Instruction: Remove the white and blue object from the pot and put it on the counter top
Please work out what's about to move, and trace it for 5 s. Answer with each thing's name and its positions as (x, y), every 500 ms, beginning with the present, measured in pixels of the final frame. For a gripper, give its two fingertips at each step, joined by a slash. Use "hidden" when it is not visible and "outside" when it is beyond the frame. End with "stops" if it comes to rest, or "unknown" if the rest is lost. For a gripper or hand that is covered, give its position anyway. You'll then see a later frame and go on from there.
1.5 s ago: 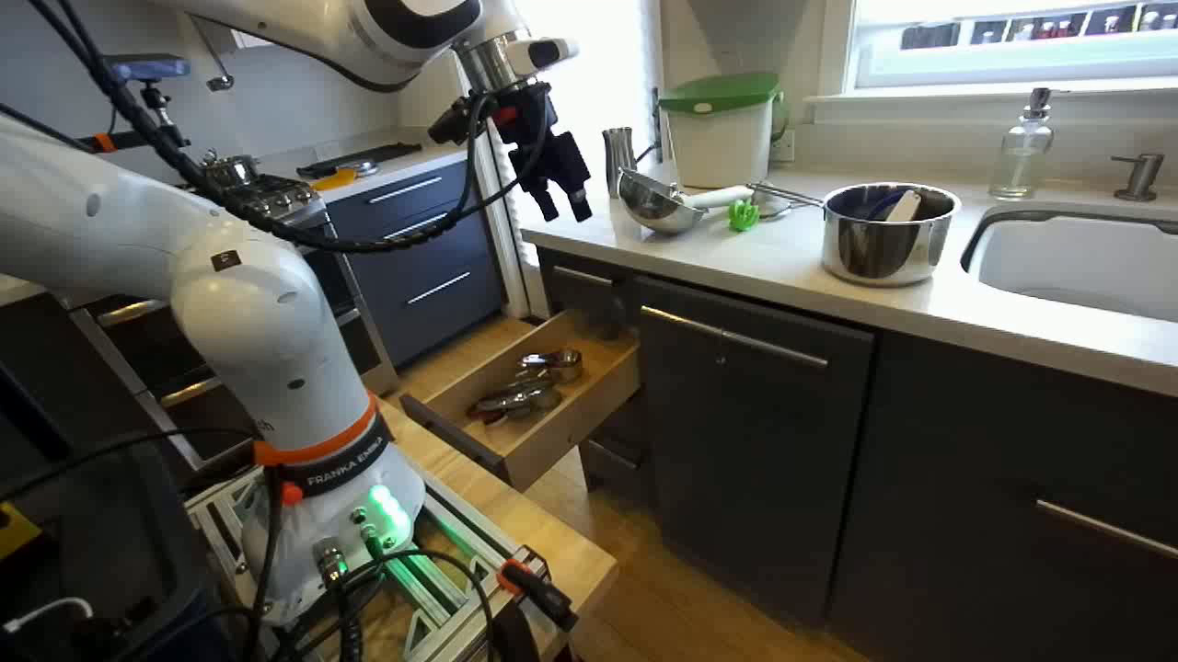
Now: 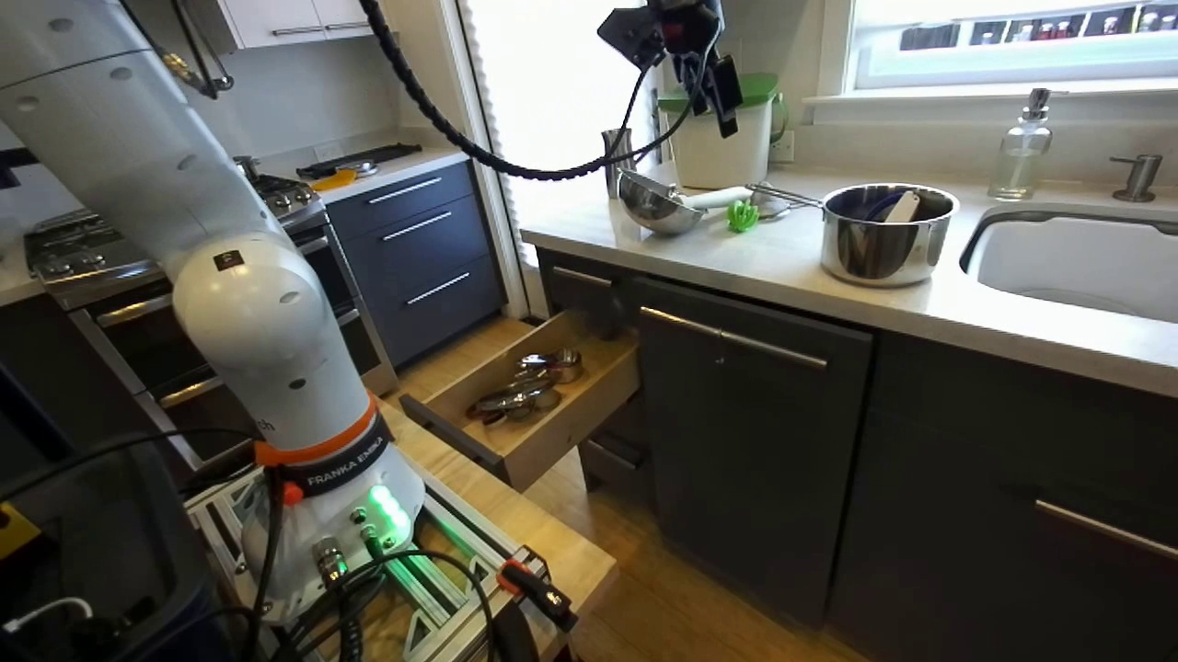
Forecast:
white and blue utensil: (891, 208) (891, 208) (891, 208) (891, 208) (891, 208) (891, 208) (891, 208) (891, 208) (888, 209) (910, 201) (874, 160)
gripper: (730, 133)/(701, 114) (730, 130)/(701, 110) (759, 137)/(725, 121) (866, 144)/(809, 146) (936, 152)/(868, 166) (914, 183)/(853, 192) (885, 213)/(850, 212) (877, 205)/(850, 204) (876, 219)/(856, 218) (885, 209)/(883, 209) (915, 129)/(912, 129)

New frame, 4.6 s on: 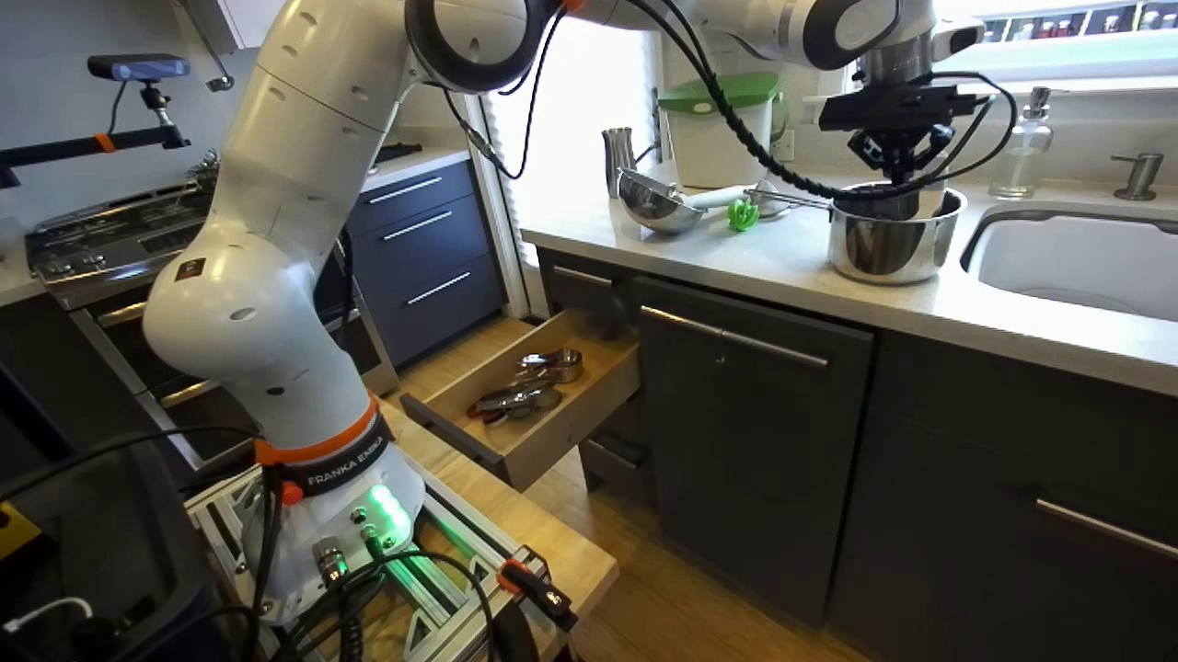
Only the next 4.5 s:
white and blue utensil: (915, 199) (864, 151) (814, 103) (770, 101) (745, 119) (755, 157) (771, 199) (770, 222) (775, 237) (776, 237)
gripper: (899, 195)/(897, 195) (899, 115)/(896, 116) (792, 94)/(790, 95) (758, 90)/(756, 91) (726, 105)/(725, 105) (745, 149)/(744, 149) (764, 189)/(763, 189) (763, 213)/(761, 212) (771, 223)/(763, 221) (818, 163)/(778, 159)

